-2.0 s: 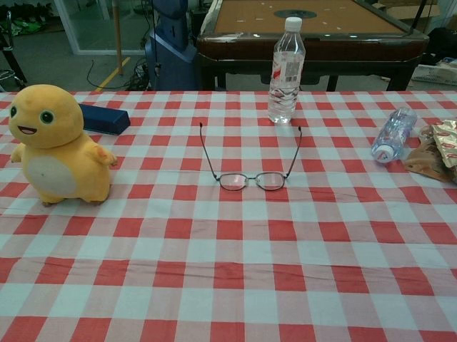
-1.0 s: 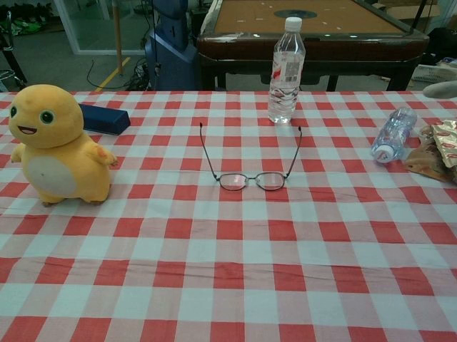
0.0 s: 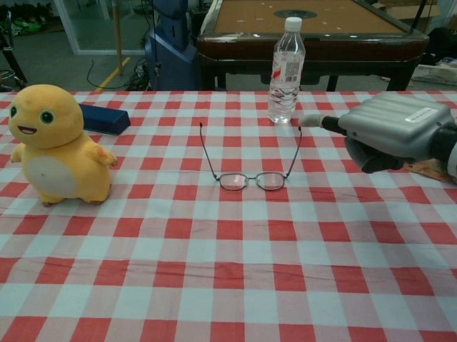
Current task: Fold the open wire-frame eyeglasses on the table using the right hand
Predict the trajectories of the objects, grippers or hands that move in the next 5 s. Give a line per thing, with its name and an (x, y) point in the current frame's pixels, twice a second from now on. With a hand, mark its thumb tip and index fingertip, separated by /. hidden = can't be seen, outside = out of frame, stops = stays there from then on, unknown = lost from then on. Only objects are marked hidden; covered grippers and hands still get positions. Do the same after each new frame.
wire-frame eyeglasses: (251, 167) (254, 160) (256, 172) (261, 176) (265, 177) (265, 179) (273, 173) (292, 160) (296, 174) (296, 179) (296, 179)
five-fingered robot hand: (348, 140)/(300, 122) (320, 154)/(274, 135) (297, 167)/(254, 152) (287, 182)/(246, 166) (284, 191)/(244, 176) (281, 195)/(243, 180) (301, 169)/(261, 152) (329, 141)/(283, 123) (334, 156)/(288, 139) (344, 153)/(300, 135) (356, 128)/(301, 106)

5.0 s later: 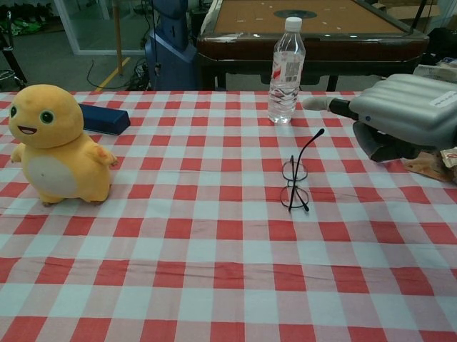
five-fingered robot hand: (356, 125)/(302, 104) (346, 159)/(287, 137) (336, 172)/(285, 154) (326, 182)/(284, 165) (316, 186)/(276, 171) (313, 175)/(271, 156) (320, 175)/(278, 160) (327, 168)/(287, 158) (331, 174)/(291, 166) (332, 180)/(292, 170) (337, 169)/(295, 159)

